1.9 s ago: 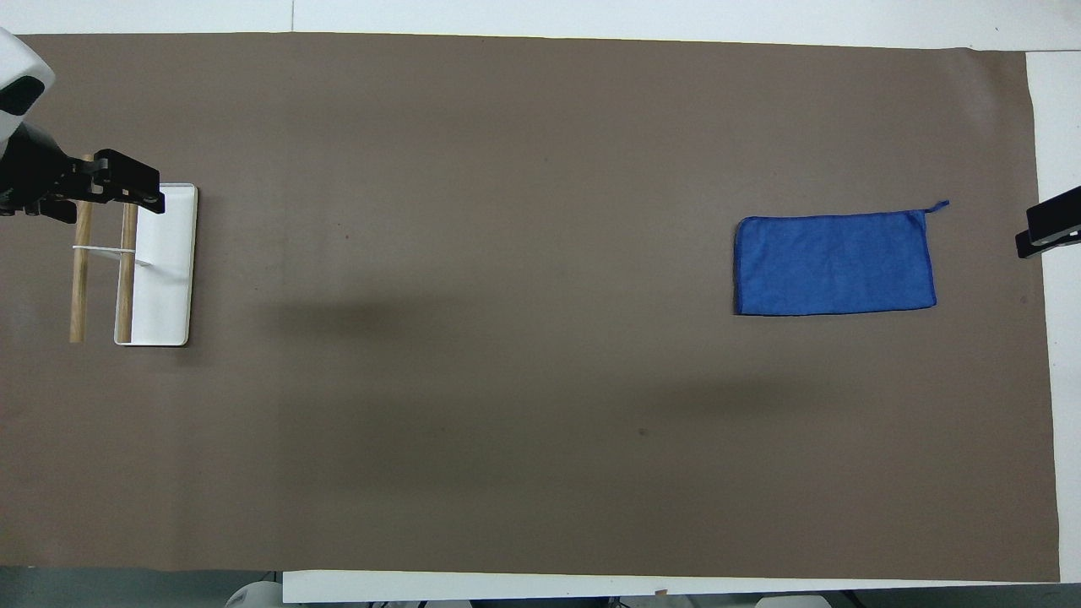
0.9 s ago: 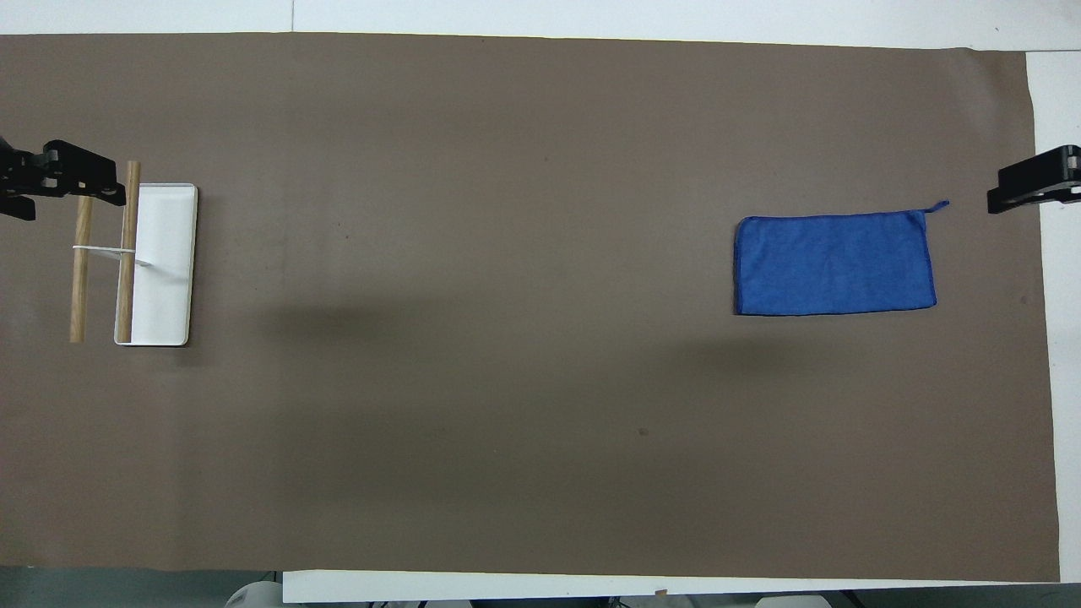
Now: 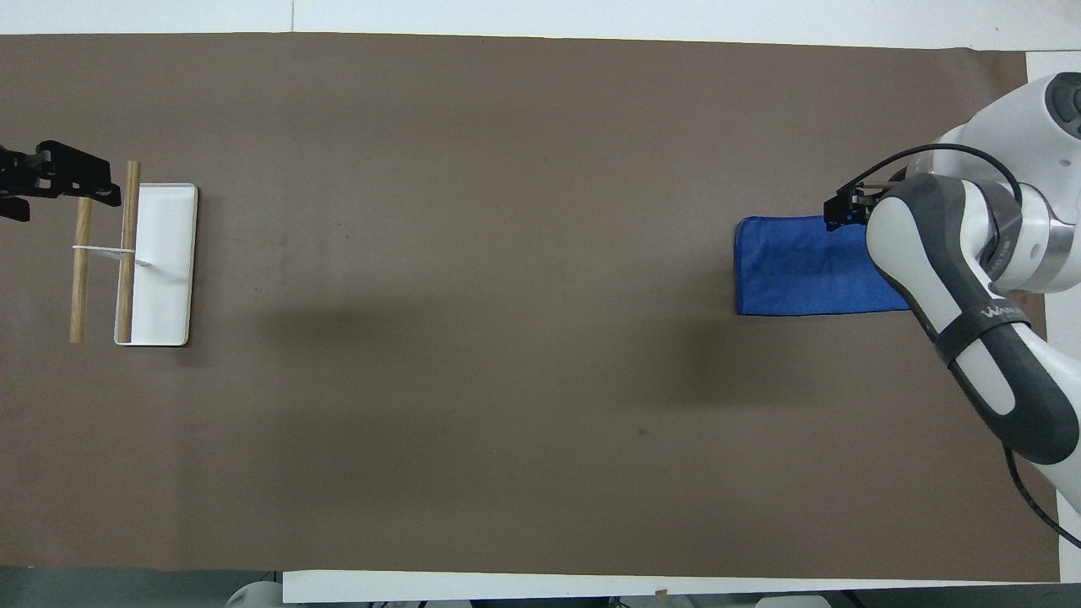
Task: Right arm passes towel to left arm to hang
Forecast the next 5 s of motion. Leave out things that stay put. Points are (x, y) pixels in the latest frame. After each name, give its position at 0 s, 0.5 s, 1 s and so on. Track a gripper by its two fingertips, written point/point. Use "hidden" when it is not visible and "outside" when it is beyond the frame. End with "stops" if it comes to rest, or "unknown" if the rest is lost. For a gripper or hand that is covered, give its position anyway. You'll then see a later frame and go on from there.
blue towel: (836, 263) (836, 263) (836, 263) (836, 263) (837, 262) (818, 255) (723, 246) (578, 220) (483, 145) (396, 132) (366, 142)
robot's left gripper: (109, 196)/(23, 211) (147, 199)/(62, 207) (168, 205)/(86, 210) (169, 207)/(91, 212) (169, 207)/(92, 212) (170, 207)/(92, 212) (172, 185)/(91, 189) (193, 179)/(114, 199) (262, 169)/(216, 236) (301, 104)/(286, 184) (296, 50)/(286, 135)
robot's right gripper: (903, 238)/(838, 234) (883, 249)/(823, 246) (869, 264)/(817, 264) (857, 268)/(822, 269) (844, 268)/(832, 268) (839, 260)/(837, 260) (765, 229)/(763, 228) (612, 184)/(611, 182) (522, 106)/(522, 103) (429, 101)/(430, 98) (400, 117)/(401, 114)

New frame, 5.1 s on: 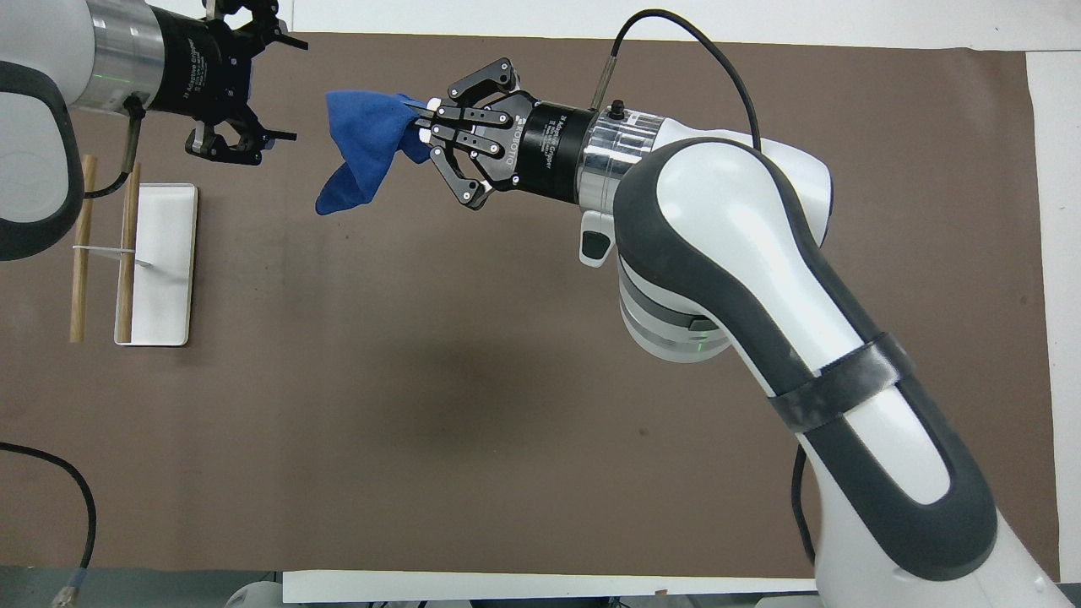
blue towel: (363, 144) (370, 145) (373, 141) (370, 145) (294, 143) (225, 186) (209, 217) (184, 222) (107, 201) (68, 204) (70, 207)
robot's left gripper: (299, 46)/(289, 131) (369, 54)/(357, 134) (371, 77)/(365, 113) (358, 102)/(357, 104) (295, 114)/(294, 115) (198, 145)/(197, 146) (180, 193)/(179, 194) (115, 181)/(113, 182) (28, 162)/(26, 162) outside outside
robot's right gripper: (400, 117)/(401, 114) (399, 117)/(400, 114) (399, 117)/(400, 114) (399, 119)/(401, 113) (405, 163)/(413, 85) (535, 188)/(485, 131) (739, 169)/(673, 151) (912, 192)/(823, 185) outside/(1006, 247) outside/(1020, 257) outside/(1000, 250)

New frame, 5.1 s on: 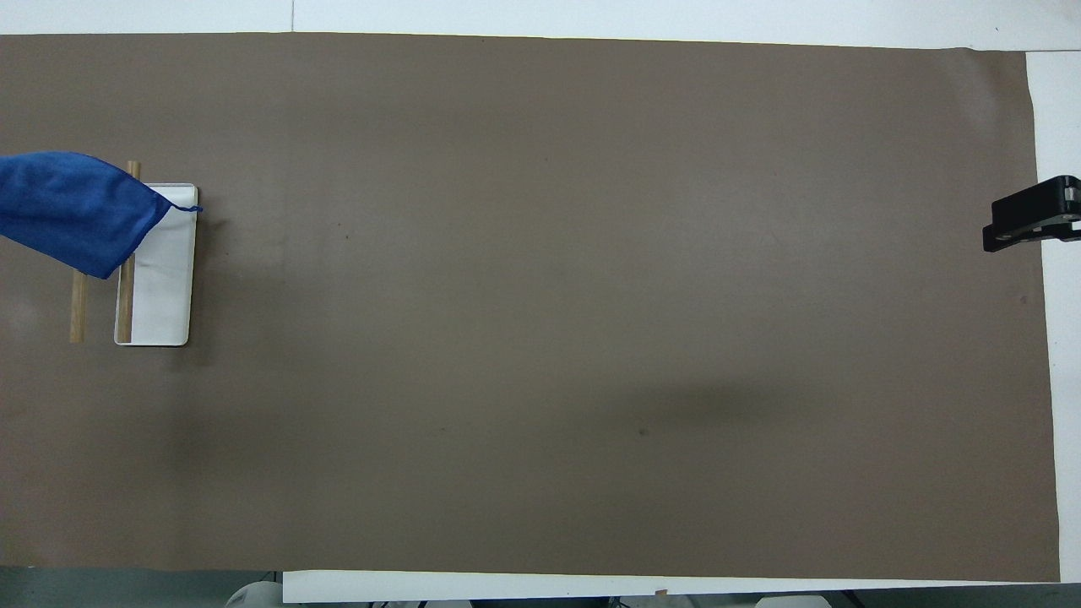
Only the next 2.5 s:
blue towel: (71, 208) (86, 211) (96, 213) (117, 216) stops
robot's left gripper: outside outside (9, 190)/outside (18, 185)/outside (40, 163)/outside (175, 175)/(91, 192)

